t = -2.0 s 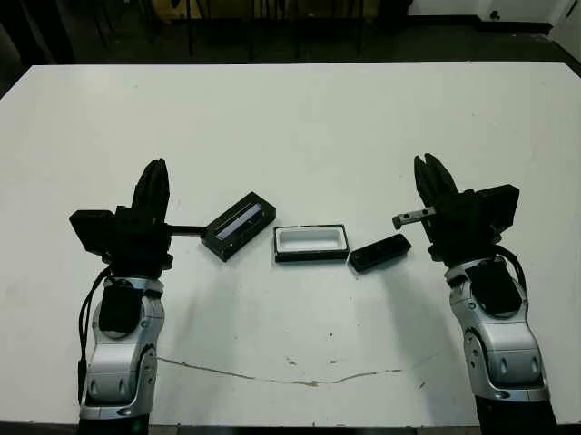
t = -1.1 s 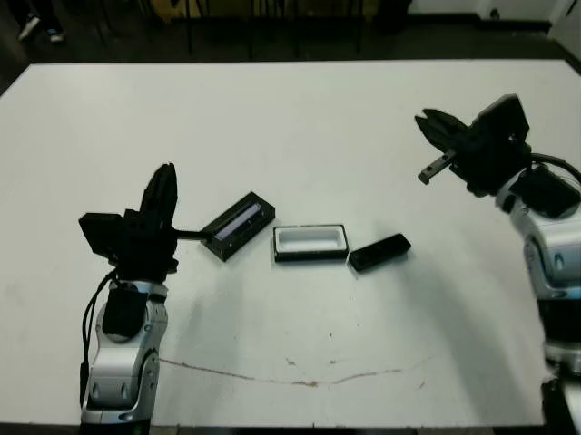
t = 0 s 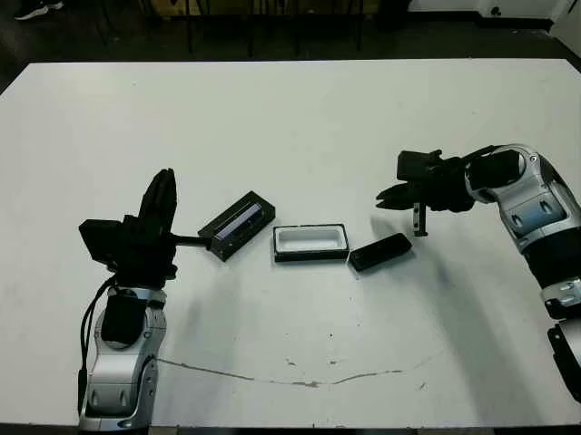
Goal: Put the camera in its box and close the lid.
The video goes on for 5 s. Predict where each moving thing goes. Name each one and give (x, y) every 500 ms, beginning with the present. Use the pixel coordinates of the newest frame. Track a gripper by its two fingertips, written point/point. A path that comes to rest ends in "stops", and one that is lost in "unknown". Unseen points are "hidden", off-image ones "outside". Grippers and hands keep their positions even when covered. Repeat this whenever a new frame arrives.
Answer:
slim black camera: (380, 253) (380, 253) (382, 255) (384, 258) (385, 263) stops
right gripper: (376, 206)/(377, 198) (377, 223)/(377, 216) (381, 234)/(381, 227) (393, 240)/(393, 233) (396, 247)/(396, 239) (398, 252)/(399, 245) (406, 256)/(407, 248) (427, 194)/(428, 186) (411, 230)/(411, 204) (407, 272)/(397, 221) (404, 286)/(395, 224)

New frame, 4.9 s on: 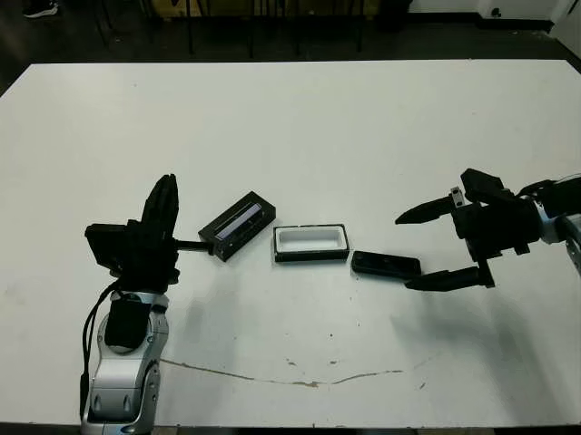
slim black camera: (386, 265) (386, 265) (386, 265) (386, 266) (387, 266) (395, 246) (385, 204) (357, 197) (337, 217) (328, 224) (318, 228)
right gripper: (405, 285)/(395, 222) (400, 289)/(395, 230) (393, 291)/(392, 237) (385, 290)/(386, 249) (389, 282)/(391, 260) (398, 261)/(402, 243) (391, 219)/(394, 201) (363, 210)/(364, 190) (343, 229)/(342, 207) (337, 234)/(333, 213) (328, 238)/(323, 216)

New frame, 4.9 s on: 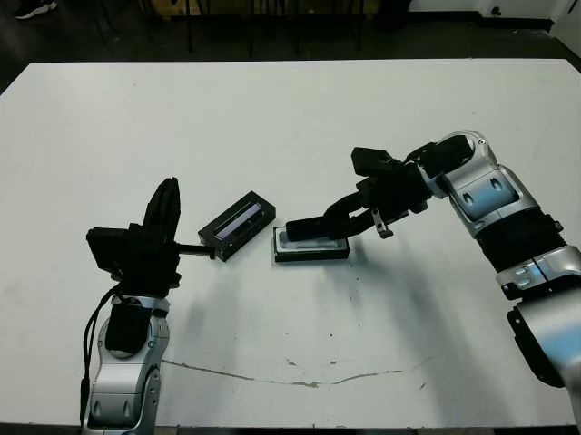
slim black camera: (319, 227) (316, 231) (314, 234) (312, 237) stops
right gripper: (329, 237)/(323, 216) (327, 241)/(322, 219) (326, 244)/(320, 222) (325, 247)/(318, 225) (323, 247)/(316, 225) (323, 250)/(314, 224) (331, 258)/(313, 212) (331, 231)/(326, 170) (324, 188)/(349, 140) (320, 197)/(323, 183) (315, 220)/(316, 213)

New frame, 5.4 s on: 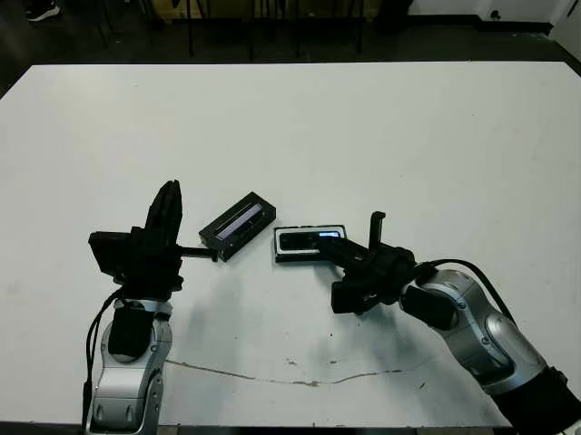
black box lid: (237, 226) (237, 226) (237, 226) (237, 226) (237, 226) (237, 226) (237, 226) (237, 225) (236, 224) (237, 222) (241, 213)
left gripper: (170, 181)/(177, 180) (169, 182)/(177, 181) (167, 181)/(174, 180) (160, 173)/(168, 173) (175, 158)/(186, 165) (208, 178)/(231, 208) (210, 192)/(243, 239) (208, 197)/(243, 240) (206, 203)/(243, 241) (212, 208)/(243, 240) (220, 206)/(245, 231)
right gripper: (311, 243)/(313, 237) (330, 234)/(331, 227) (357, 216)/(361, 209) (415, 170)/(424, 164) (434, 174)/(443, 170) (429, 176)/(438, 171) (427, 176)/(436, 172) (425, 178)/(434, 175) (423, 181)/(432, 177) stops

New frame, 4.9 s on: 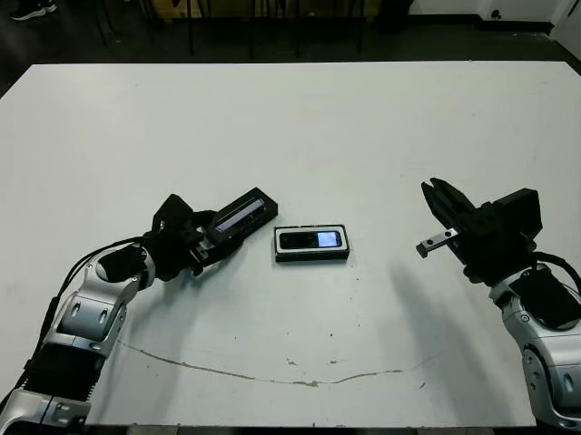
black box lid: (239, 220) (249, 182) (280, 209) (288, 217) (296, 225) (300, 230) (298, 231) (297, 232) (297, 232) (302, 233) (310, 237)
left gripper: (219, 213)/(243, 238) (226, 176)/(250, 203) (259, 196)/(268, 226) (266, 204)/(275, 235) (273, 212)/(282, 244) (277, 218)/(285, 250) (276, 220)/(284, 253) (274, 221)/(283, 255) (274, 223)/(284, 257) (279, 224)/(290, 259) (287, 224)/(298, 261)

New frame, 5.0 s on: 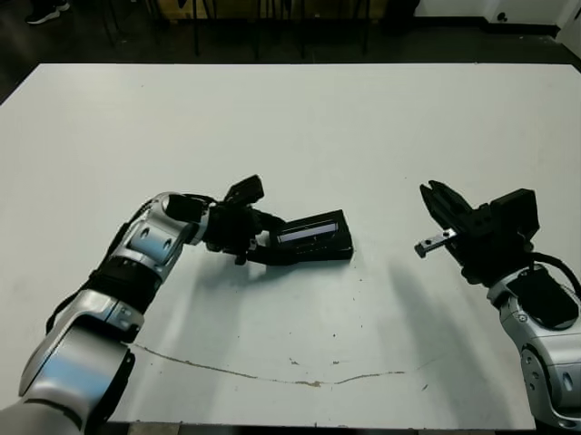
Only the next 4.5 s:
left gripper: (287, 224)/(298, 261) (294, 224)/(303, 262) (297, 223)/(303, 265) (292, 220)/(294, 270) (285, 209)/(287, 263) (266, 169)/(289, 209) (248, 128)/(290, 155) (268, 160)/(300, 180) (289, 193)/(309, 205) (310, 226)/(318, 229)

